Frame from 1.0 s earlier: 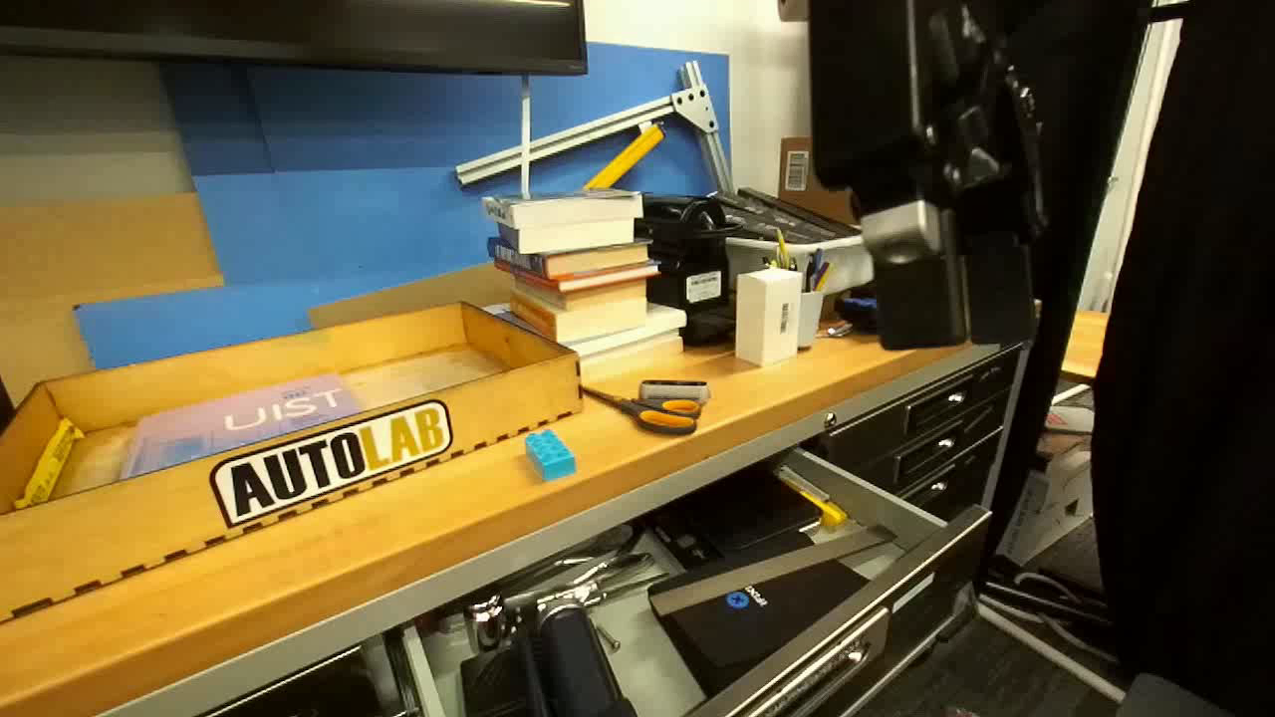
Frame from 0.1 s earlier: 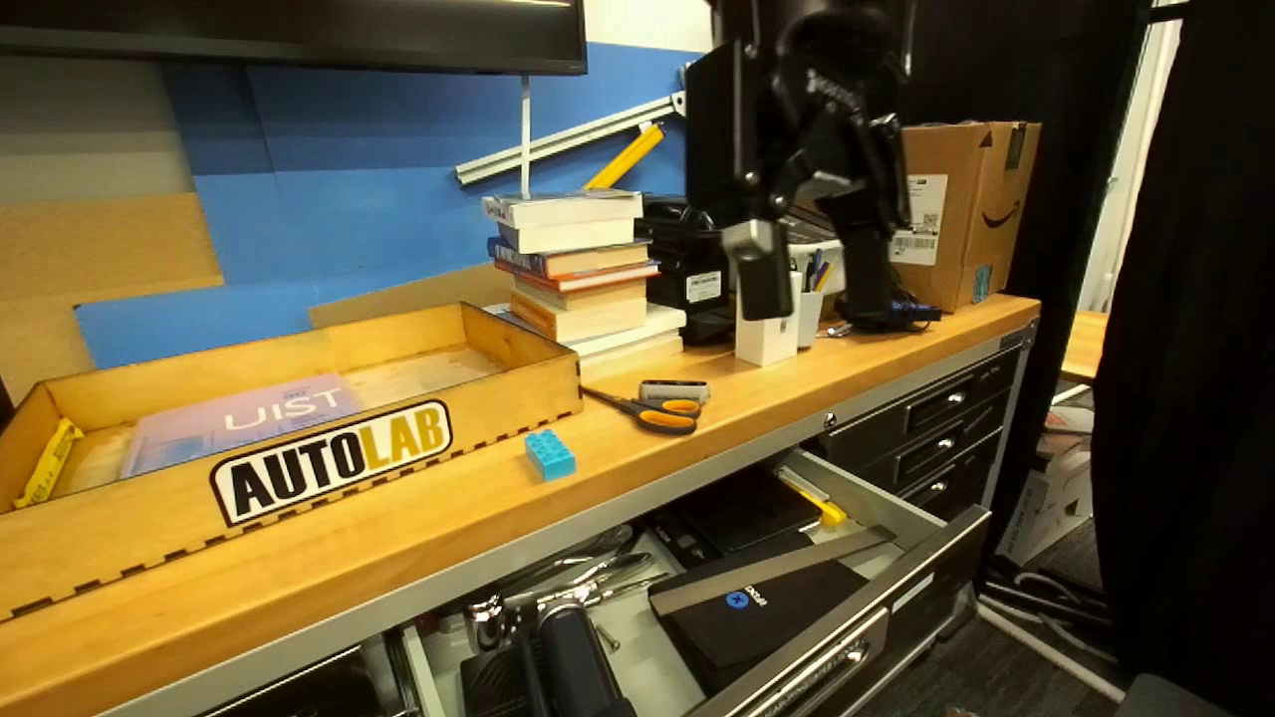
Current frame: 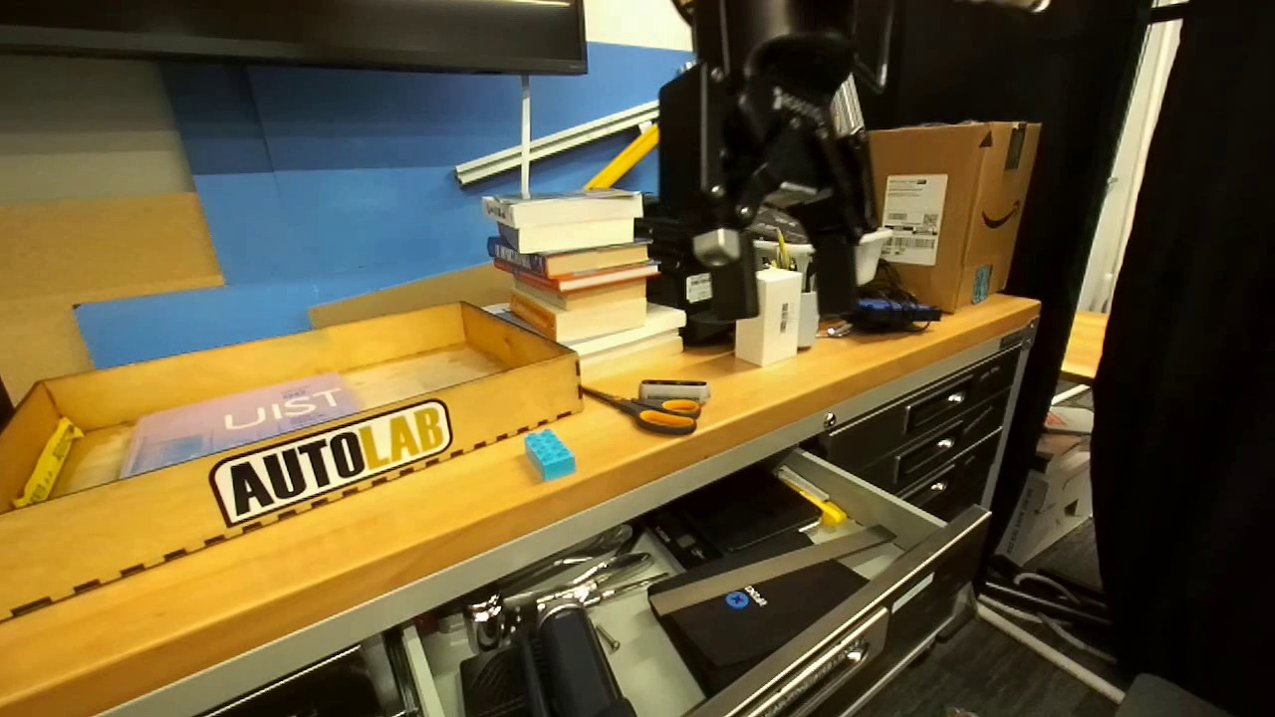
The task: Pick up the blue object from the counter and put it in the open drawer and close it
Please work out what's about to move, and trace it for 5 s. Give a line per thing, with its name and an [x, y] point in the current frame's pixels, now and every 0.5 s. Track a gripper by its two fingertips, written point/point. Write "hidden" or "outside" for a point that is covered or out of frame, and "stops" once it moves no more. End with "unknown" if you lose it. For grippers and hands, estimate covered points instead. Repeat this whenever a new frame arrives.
blue toy brick: [550, 454] [550, 454] [550, 454] [550, 454] [550, 454] [540, 467] [567, 478] [635, 508] [693, 536] [707, 576] [707, 576]
gripper: [838, 312]/[746, 317] [665, 361]/[576, 375] [585, 407]/[496, 428] [567, 437]/[482, 461] [573, 441]/[496, 458] [549, 454]/[517, 461] [581, 464]/[548, 468] [660, 502]/[624, 504] [716, 525]/[682, 522] [760, 540]/[683, 526] [819, 646]/[697, 631]

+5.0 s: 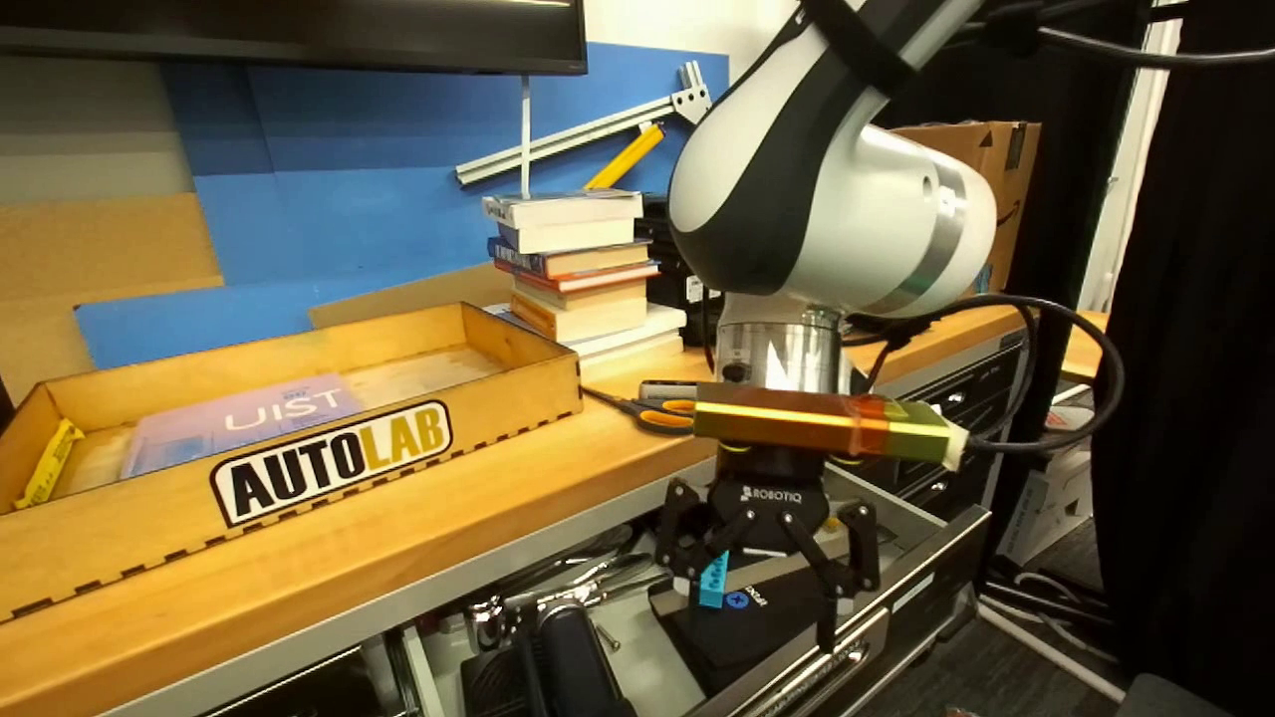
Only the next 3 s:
blue toy brick: [707, 576] [707, 576] [689, 556] [647, 522] hidden hidden hidden
black-fronted tool drawer: [709, 609] [709, 609] [682, 607] [633, 604] [602, 601] [592, 598] [590, 596]
gripper: [819, 646]/[697, 631] outside outside [765, 673]/[659, 667] [758, 609]/[670, 596] [756, 582]/[676, 565] [753, 579]/[674, 562]

